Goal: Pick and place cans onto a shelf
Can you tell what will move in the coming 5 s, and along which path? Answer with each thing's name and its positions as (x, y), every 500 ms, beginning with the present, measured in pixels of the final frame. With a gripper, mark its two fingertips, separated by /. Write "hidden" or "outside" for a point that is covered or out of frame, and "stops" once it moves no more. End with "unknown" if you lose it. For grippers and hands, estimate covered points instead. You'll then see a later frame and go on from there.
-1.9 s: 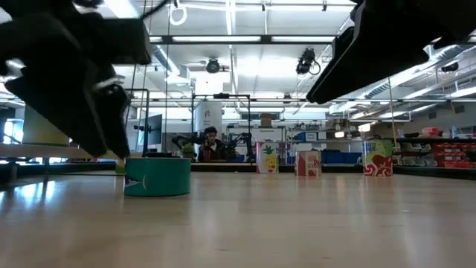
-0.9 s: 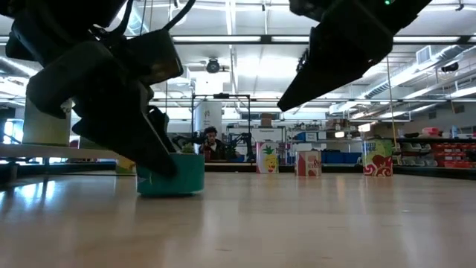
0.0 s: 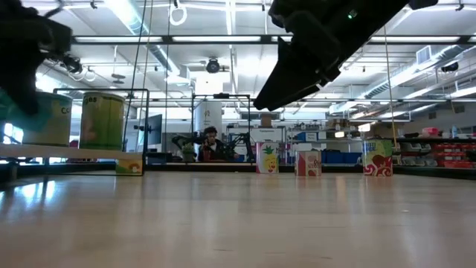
short teal tuna can: (16, 110) (3, 125) (2, 128) (1, 129) stops
robot's left gripper: (15, 119)/(30, 116) outside/(9, 124) outside/(2, 140) outside outside outside (57, 73)/(63, 63) (141, 16)/outside (144, 14)/outside (157, 34)/(151, 5) (162, 37)/(166, 3)
robot's right gripper: (256, 108)/(268, 109) (264, 110)/(273, 113) (272, 107)/(278, 114) (277, 103)/(282, 117) (277, 90)/(279, 111) (281, 44)/(274, 87) outside/(261, 24) (265, 75)/(276, 81) (309, 57)/(309, 77) outside outside

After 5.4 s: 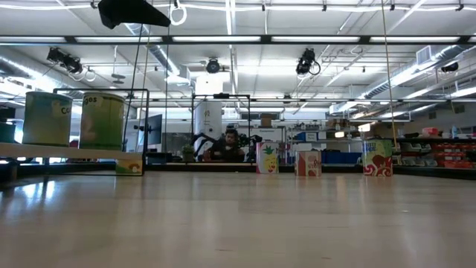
green peach can: hidden hidden (331, 168) (299, 167) (299, 167) (299, 167) (275, 165) (245, 162) (216, 160) (213, 153) (212, 162)
robot's left gripper: (171, 23)/outside (168, 19)/outside (156, 8)/outside (165, 34)/outside (196, 62)/(201, 14) (201, 55)/(204, 4) (193, 44)/outside (221, 114)/(224, 101) (242, 150)/(249, 148) (244, 125)/(249, 115) (209, 117)/(213, 99)
robot's right gripper: outside outside (279, 106)/(256, 108) (442, 160)/(378, 156) (337, 169)/(311, 157) (352, 160)/(318, 156) (304, 178)/(284, 167) (253, 164)/(251, 152) (254, 165)/(250, 157) (250, 166)/(248, 157) (254, 171)/(251, 160)

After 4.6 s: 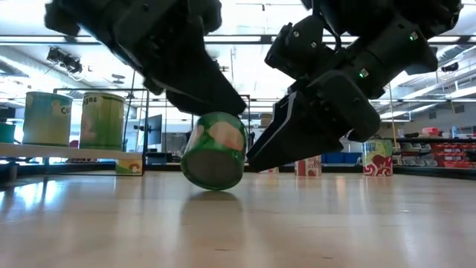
green peach can: (214, 151) (211, 165) (211, 165) (212, 165) (213, 165) (221, 164) (218, 164) (202, 145) (121, 75) (43, 103) (13, 118)
robot's left gripper: (241, 122)/(247, 109) (197, 129)/(202, 113) (179, 151)/(176, 142) (184, 164)/(181, 158) (202, 157)/(199, 152) (220, 148)/(220, 142) (234, 156)/(236, 152) (232, 148)/(233, 141) (135, 72)/(116, 47) (68, 107)/(60, 103) (22, 112)/outside
robot's right gripper: (251, 167)/(248, 158) (257, 174)/(252, 162) (259, 177)/(255, 165) (259, 178)/(256, 166) (260, 178)/(256, 167) (254, 171)/(251, 162) (252, 170)/(249, 161) (261, 167)/(256, 158) (262, 132)/(260, 131) (256, 131)/(257, 131) (256, 131)/(257, 131)

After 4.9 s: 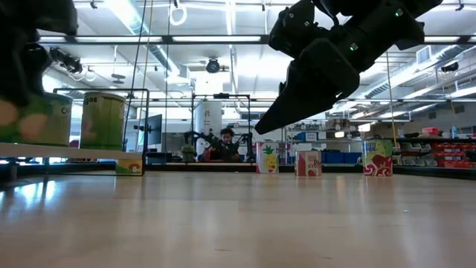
robot's left gripper: (41, 112)/(23, 106) outside outside outside outside outside outside outside outside outside outside
robot's right gripper: (256, 131)/(257, 131) (252, 124)/(255, 129) (228, 60)/(240, 95) (231, 40)/(241, 87) (236, 32)/(244, 84) (236, 32)/(243, 83) (236, 33)/(243, 83) (237, 32)/(243, 83) (237, 31)/(243, 82) stops

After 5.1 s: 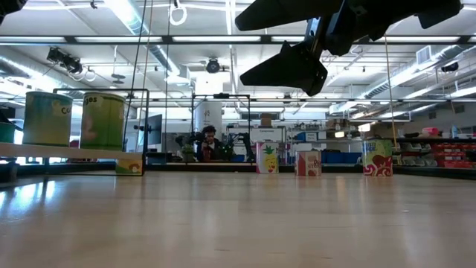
short yellow mushroom can: (129, 166) (129, 166) (129, 166) (129, 166) (129, 166) (129, 166) (131, 166) (136, 166) (141, 165) (155, 141) (167, 111)
robot's left gripper: outside outside outside outside (68, 36)/(73, 21) (129, 80)/(151, 79) (128, 136)/(150, 137) (124, 158)/(147, 160) (141, 164)/(156, 166) (154, 163)/(154, 163) (188, 104)/(188, 104)
robot's right gripper: (237, 28)/(242, 80) (242, 21)/(243, 78) (245, 17)/(245, 76) (245, 17)/(245, 76) (217, 26)/(224, 68) (212, 53)/(218, 76) (214, 50)/(216, 72) (224, 72)/(223, 89) (222, 79)/(224, 95) (227, 90)/(230, 104) (229, 92)/(236, 100)

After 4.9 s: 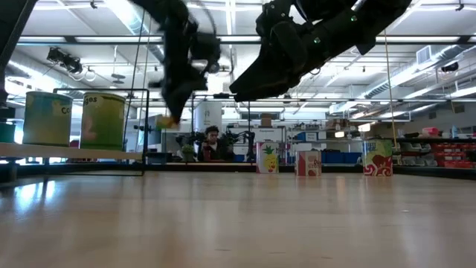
short yellow mushroom can: (167, 122) (166, 64) (164, 7) (68, 67) (27, 115) (55, 132) (56, 134) (52, 134) (45, 134) stops
robot's left gripper: (177, 122)/(177, 122) (208, 41)/(209, 41) outside (78, 63)/(78, 63) (38, 110)/(38, 110) (59, 129)/(59, 129) (60, 132)/(59, 132) (61, 132)/(58, 130) (25, 83)/(18, 74) outside outside
robot's right gripper: (230, 91)/(235, 100) (229, 88)/(238, 87) (232, 93)/(240, 92) (235, 96)/(240, 100) (248, 99)/(247, 108) (260, 106)/(254, 114) (268, 108)/(257, 117) (291, 122)/(274, 130) (304, 120)/(282, 132) (293, 121)/(277, 131) (276, 115)/(268, 127)

